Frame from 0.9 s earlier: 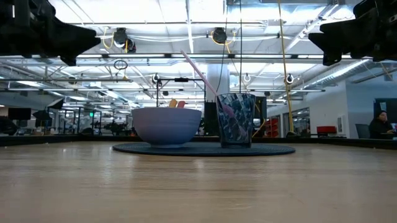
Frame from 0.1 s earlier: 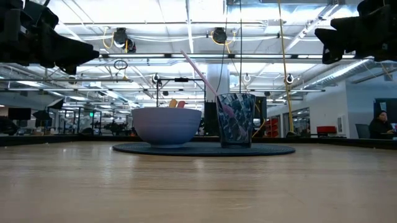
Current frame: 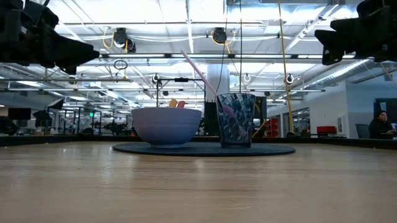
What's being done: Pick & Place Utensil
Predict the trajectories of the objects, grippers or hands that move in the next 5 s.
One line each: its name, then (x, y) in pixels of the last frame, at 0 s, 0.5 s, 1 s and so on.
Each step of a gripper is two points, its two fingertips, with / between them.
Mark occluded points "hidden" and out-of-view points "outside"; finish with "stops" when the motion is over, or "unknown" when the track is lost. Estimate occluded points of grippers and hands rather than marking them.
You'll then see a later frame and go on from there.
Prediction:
robot's right gripper: (329, 26)/(316, 35) (321, 38)/(310, 46) (321, 48)/(310, 56) stops

